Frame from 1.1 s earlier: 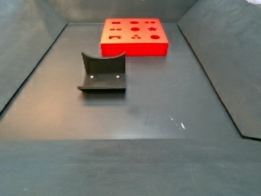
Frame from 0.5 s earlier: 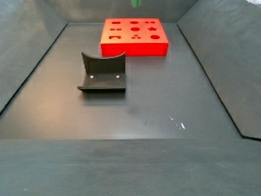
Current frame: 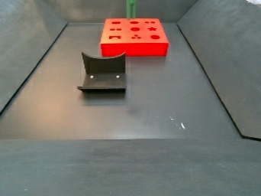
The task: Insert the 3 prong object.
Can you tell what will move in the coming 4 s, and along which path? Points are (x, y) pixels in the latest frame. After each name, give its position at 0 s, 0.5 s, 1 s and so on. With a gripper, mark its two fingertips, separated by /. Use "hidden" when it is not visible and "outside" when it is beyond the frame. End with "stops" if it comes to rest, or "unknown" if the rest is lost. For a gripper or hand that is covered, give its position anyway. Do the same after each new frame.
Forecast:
green three-prong peg: (131, 9) (132, 14) (131, 14) (134, 16) (135, 17) (136, 17) (136, 18) (135, 19) (132, 20)
robot gripper: outside outside outside outside outside outside outside (141, 6)/(129, 5) (139, 14)/(126, 11)

